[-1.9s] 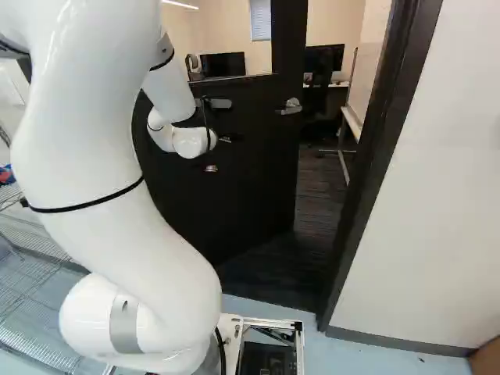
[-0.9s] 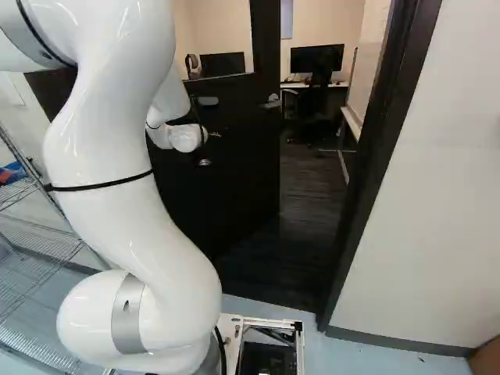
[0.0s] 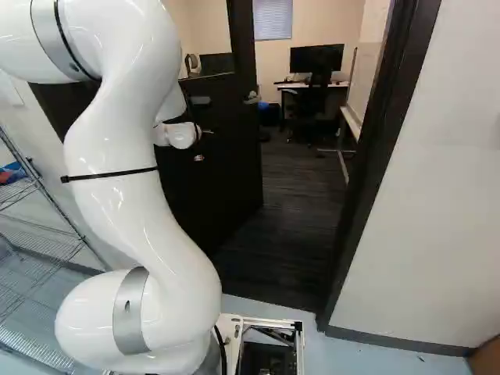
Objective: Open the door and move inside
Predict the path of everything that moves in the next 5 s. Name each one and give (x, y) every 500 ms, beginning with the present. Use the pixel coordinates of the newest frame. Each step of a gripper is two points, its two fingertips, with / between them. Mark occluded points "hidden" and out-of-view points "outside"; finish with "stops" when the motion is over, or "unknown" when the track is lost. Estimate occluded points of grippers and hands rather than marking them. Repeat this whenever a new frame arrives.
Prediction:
dark wooden door with window: (190, 115) (183, 113) (177, 112) (171, 111) (166, 110) (161, 109) stops
black robot gripper: (221, 126)/(224, 130) (216, 124)/(220, 128) (213, 124)/(216, 127) (209, 123)/(212, 127) (208, 123)/(211, 127) (208, 123)/(211, 127) (214, 123)/(217, 127) (221, 123)/(224, 127) (228, 123)/(231, 127) (234, 124)/(237, 128) (241, 126)/(245, 130)

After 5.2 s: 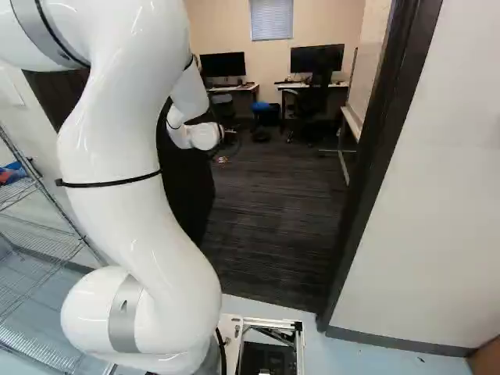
black robot gripper: (245, 127)/(248, 130) (250, 128)/(253, 132) (251, 131)/(254, 135) (251, 133)/(254, 137) (252, 139)/(255, 143) (252, 149)/(255, 153) (251, 161)/(255, 167) (250, 170)/(254, 176) (250, 177)/(254, 183) stops

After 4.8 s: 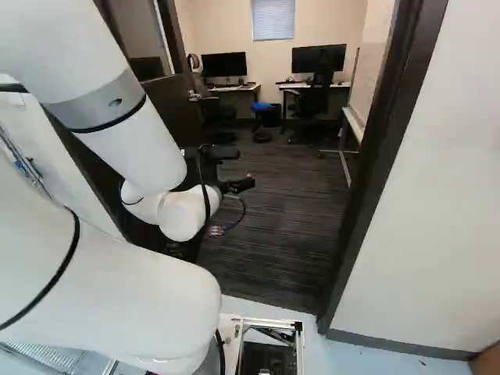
dark wooden door with window: (161, 110) (153, 115) (143, 121) (132, 129) (118, 138) (97, 150) (77, 163) (66, 177) (56, 194) (47, 212) (40, 230)

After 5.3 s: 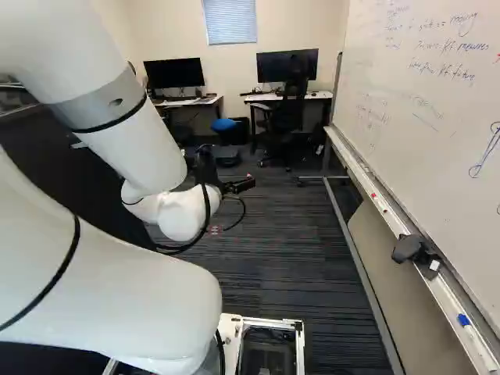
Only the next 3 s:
dark wooden door with window: (37, 240) (30, 260) (24, 281) (20, 306) (17, 325) (16, 340) (15, 356)

